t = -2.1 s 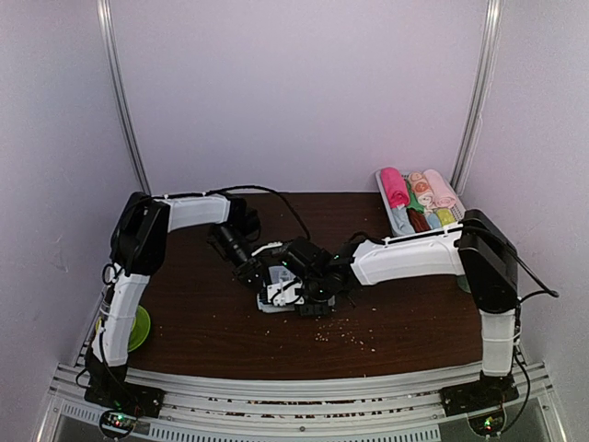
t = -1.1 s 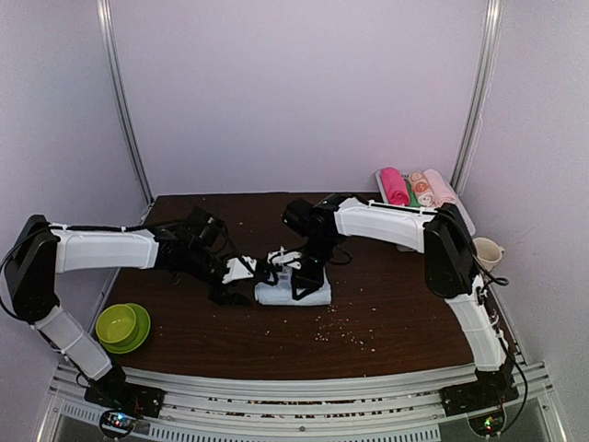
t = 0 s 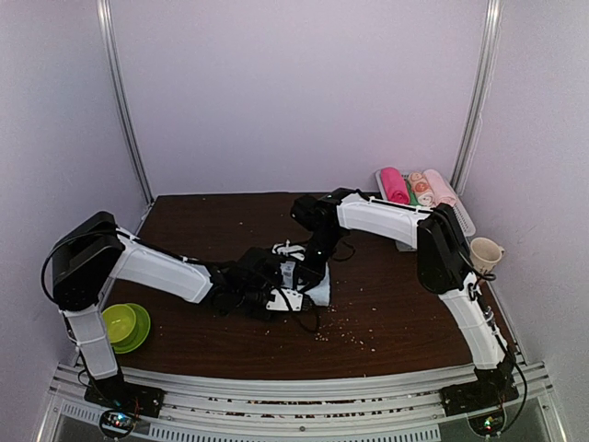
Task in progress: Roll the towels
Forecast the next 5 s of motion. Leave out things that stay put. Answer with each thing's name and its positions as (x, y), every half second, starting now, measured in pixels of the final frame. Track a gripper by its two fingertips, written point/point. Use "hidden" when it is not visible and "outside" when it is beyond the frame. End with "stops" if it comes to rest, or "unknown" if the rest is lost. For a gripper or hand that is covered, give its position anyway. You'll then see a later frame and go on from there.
light blue towel: (297, 285) (300, 284) (304, 288) (306, 290) (306, 292) (308, 292) (314, 287) (320, 282) (321, 279) (318, 277) (316, 274)
robot's left gripper: (280, 283)/(277, 307) (280, 288)/(280, 290) (287, 300)/(287, 302) (290, 298)/(290, 300) (292, 302)/(292, 303) (298, 301)/(299, 301) (311, 295)/(312, 295) (316, 291)/(318, 291) (316, 290)/(317, 289) (307, 284)/(308, 284) (305, 282)/(306, 281)
robot's right gripper: (296, 295)/(297, 289) (298, 294)/(299, 287) (337, 269)/(349, 251) (358, 292)/(371, 265) (338, 323)/(341, 288) (328, 309)/(356, 282) (329, 291)/(361, 286) (332, 287)/(357, 296) (321, 284)/(343, 297) (320, 255)/(354, 236) (322, 270)/(356, 263)

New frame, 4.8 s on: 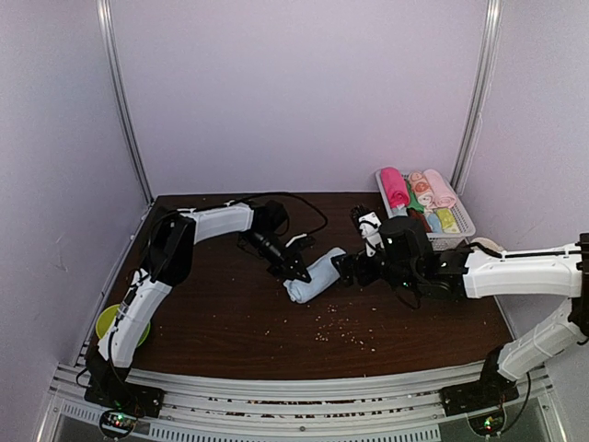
light blue towel: (316, 275) (315, 274) (315, 274) (312, 272) (308, 264) (313, 230) (350, 209) (408, 196) (402, 207) (398, 211) (379, 215)
white basket of rolled towels: (424, 213) (424, 213) (424, 213) (424, 213) (424, 213) (424, 213) (424, 213) (424, 213) (424, 213) (424, 213) (408, 218)
robot's left gripper: (306, 283)/(307, 283) (305, 282)/(306, 281) (305, 282)/(306, 281) (304, 281)/(304, 280) (294, 277)/(298, 272) (269, 230)/(278, 229) (257, 215)/(267, 219) (245, 234)/(257, 242) (238, 242)/(251, 252) stops
robot's right gripper: (330, 263)/(364, 246) (313, 280)/(339, 288) (312, 272)/(329, 287) (308, 272)/(318, 281) (309, 267)/(312, 269) (303, 236)/(307, 236) (356, 197)/(362, 196) (402, 179)/(407, 177) (400, 208)/(404, 204) (393, 214)/(396, 211) (370, 218)/(374, 216)

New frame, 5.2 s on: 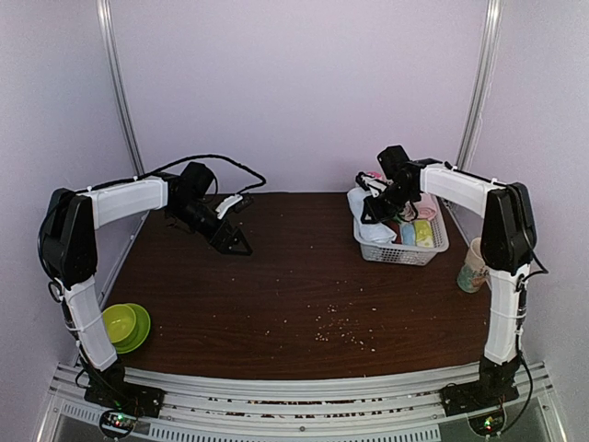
light blue towel: (370, 216) (367, 199) (361, 157) (362, 164) (363, 159) (369, 176) (373, 188) (373, 190) (376, 193) (380, 193) (383, 198)
white basket of rolled towels: (400, 221) (391, 227) stops
robot's right gripper: (362, 222)/(366, 221) (361, 209)/(365, 209) (356, 154)/(358, 155) (364, 157)/(365, 160) (365, 152)/(365, 155) (373, 175)/(374, 179) (378, 187)/(380, 190) (371, 191)/(389, 205) (374, 192)/(397, 202) (379, 189)/(404, 199) (375, 185)/(402, 190)

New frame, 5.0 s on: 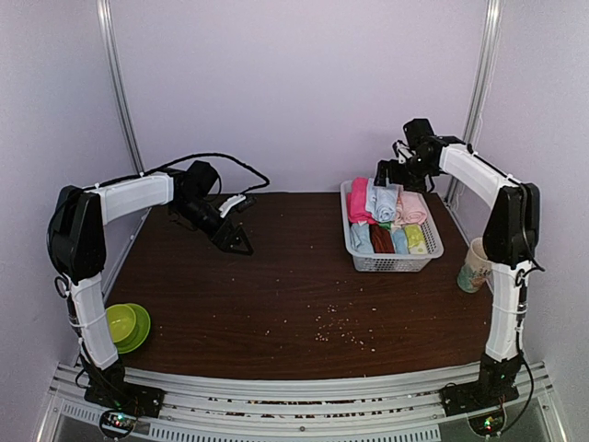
robot's left gripper: (240, 243)/(252, 253) (238, 242)/(251, 252) (237, 240)/(251, 251) (237, 240)/(251, 251) (237, 240)/(251, 251) (238, 240)/(251, 250) (238, 242)/(251, 252) (238, 244)/(252, 254) (236, 243)/(250, 254) (234, 241)/(249, 252) (225, 231)/(242, 245)
robot's right gripper: (377, 183)/(405, 188) (393, 172)/(422, 180) (376, 180)/(394, 184) (382, 183)/(399, 185) (376, 187)/(387, 188) (363, 190)/(376, 190) (367, 194)/(377, 194) (369, 197)/(380, 198) (372, 198)/(391, 199) (370, 196)/(395, 197) (378, 176)/(410, 175)

